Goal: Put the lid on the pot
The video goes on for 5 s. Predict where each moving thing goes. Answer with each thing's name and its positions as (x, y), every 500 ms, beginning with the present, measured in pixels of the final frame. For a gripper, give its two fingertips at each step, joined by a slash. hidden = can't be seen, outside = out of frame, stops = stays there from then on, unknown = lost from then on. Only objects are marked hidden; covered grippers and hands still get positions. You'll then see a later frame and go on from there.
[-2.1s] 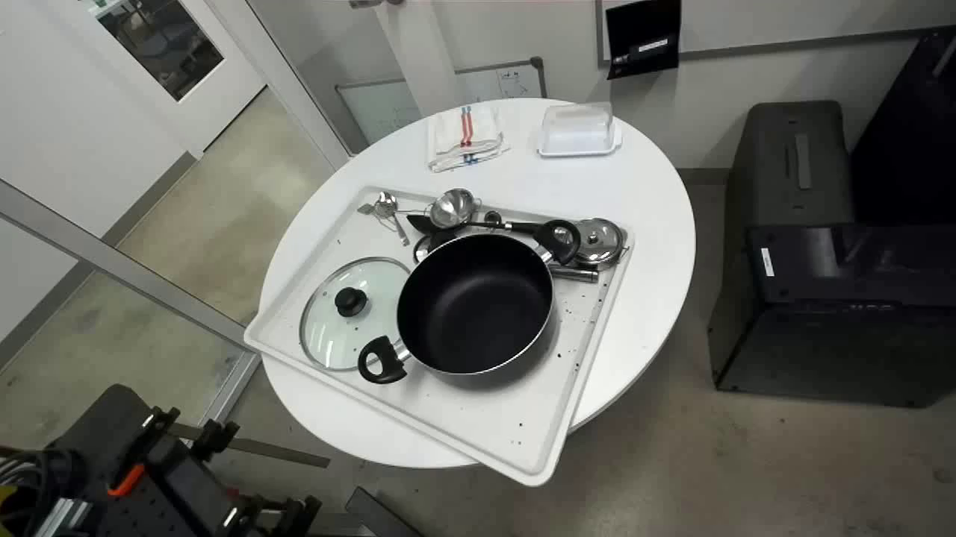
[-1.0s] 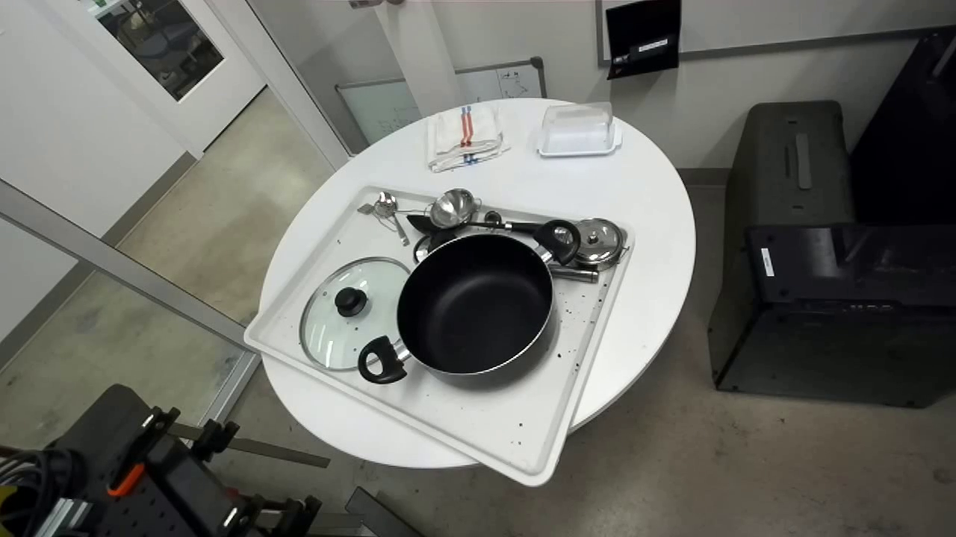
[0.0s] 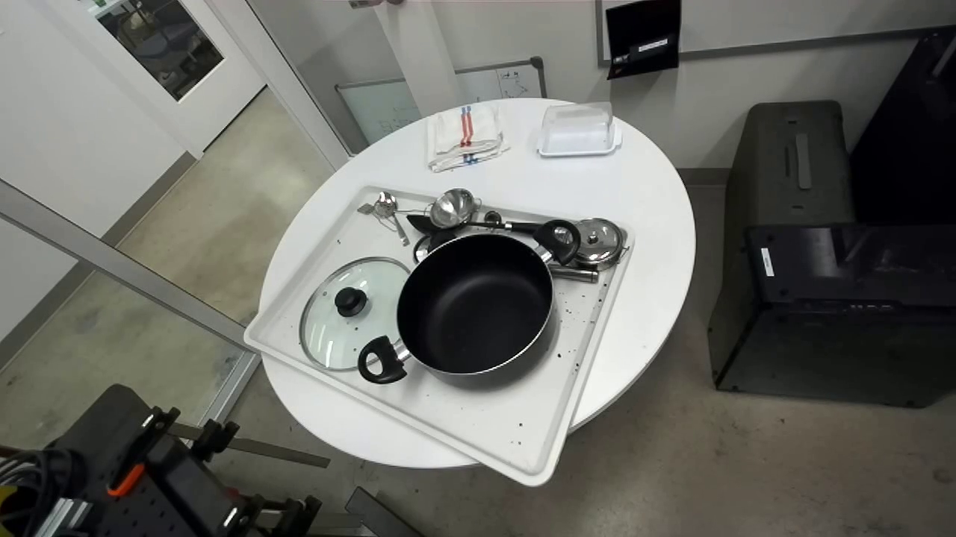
gripper: outside (69, 147)/(38, 153) (153, 179)/(110, 180) (229, 193)/(185, 192) (281, 219)/(238, 216) (319, 242)/(278, 242) (343, 268)/(302, 267) (349, 285)/(310, 285) (354, 288)/(318, 288) (363, 290)/(328, 290) (368, 298)/(333, 298)

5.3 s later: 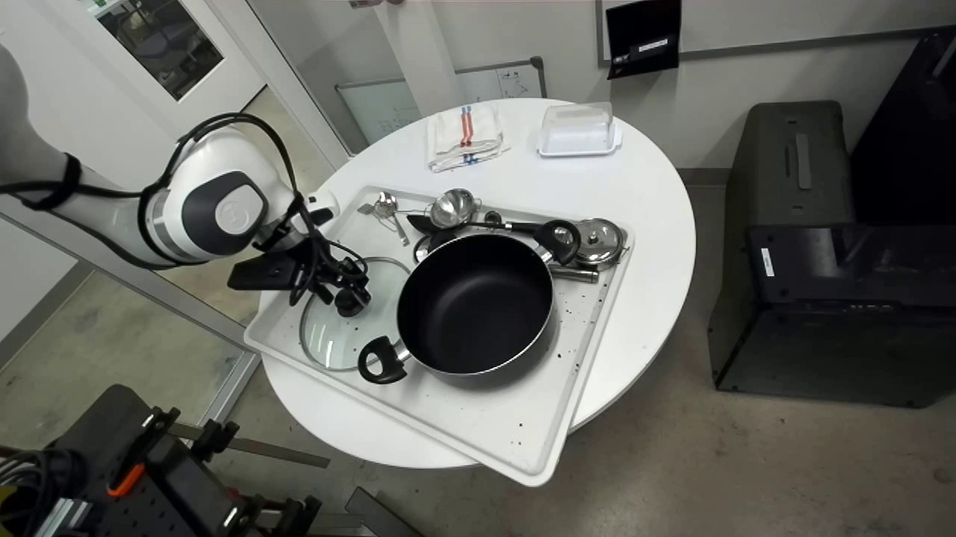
glass lid with black knob: (360, 313) (362, 313) (358, 313) (340, 303) (321, 279) (324, 251) (348, 232) (381, 229) (412, 239) (436, 254) (456, 268)
gripper: (367, 302)/(332, 302) (360, 308)/(342, 307) (359, 307)/(341, 307) (339, 299)/(320, 299) (316, 273)/(297, 273) (316, 246)/(296, 244) (340, 229)/(320, 223) (374, 225)/(355, 215) (403, 237)/(384, 225) (430, 253)/(412, 239) (448, 265)/(431, 251)

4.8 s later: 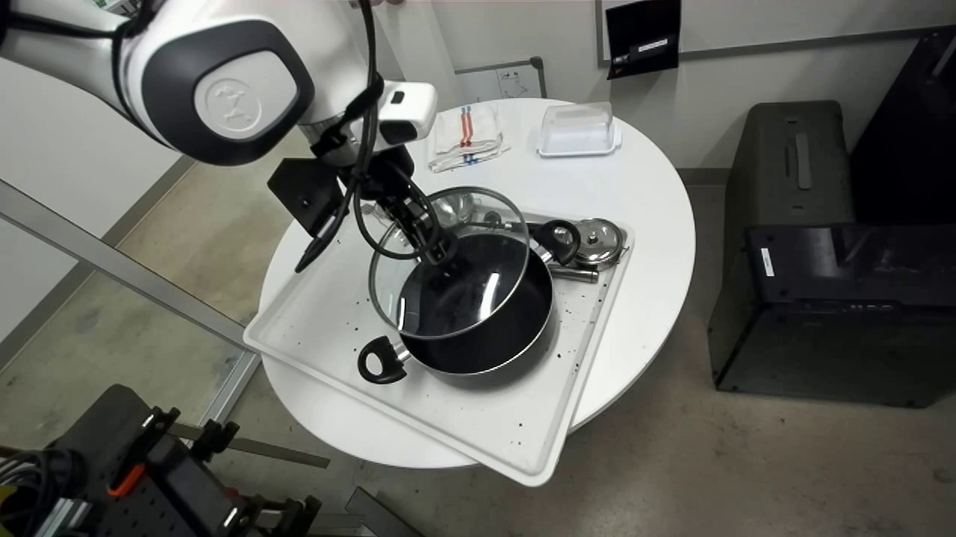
glass lid with black knob: (450, 263) (466, 275) (474, 286) (474, 296) (472, 299) (472, 300) (471, 300) (467, 301) stops
gripper: (441, 261)/(423, 247) (458, 274)/(440, 259) (465, 285)/(447, 271) (466, 294)/(449, 280) (464, 297)/(447, 282) (464, 298)/(446, 284) (463, 299)/(446, 285) (458, 299)/(441, 285) (455, 303)/(438, 288) (459, 302)/(435, 282) (461, 290)/(428, 264)

